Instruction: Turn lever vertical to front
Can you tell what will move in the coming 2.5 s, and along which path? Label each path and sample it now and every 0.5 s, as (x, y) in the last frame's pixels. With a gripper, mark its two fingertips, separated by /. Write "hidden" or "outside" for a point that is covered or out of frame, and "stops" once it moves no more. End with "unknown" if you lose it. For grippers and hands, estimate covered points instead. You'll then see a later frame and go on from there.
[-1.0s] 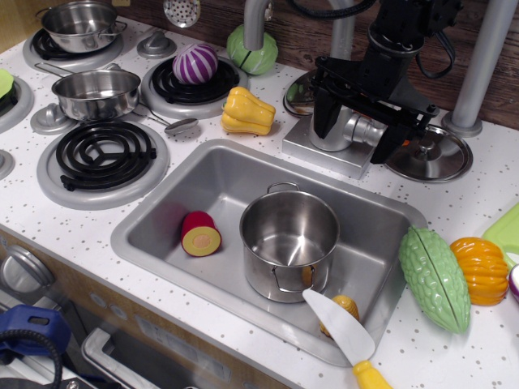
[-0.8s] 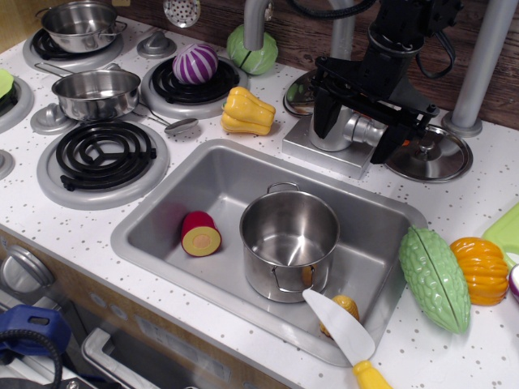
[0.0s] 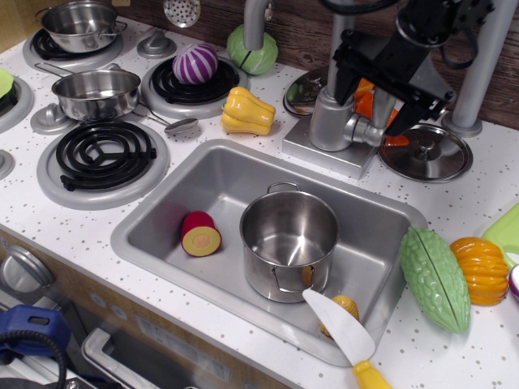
silver faucet lever: (380, 113) (380, 113) (380, 113) (376, 123) (368, 142) (366, 149)
black robot gripper: (341, 104)/(391, 135) (352, 101)/(404, 126) (361, 95)/(399, 115) (357, 121)/(386, 134) (345, 164)/(372, 173) (341, 171)/(371, 180)

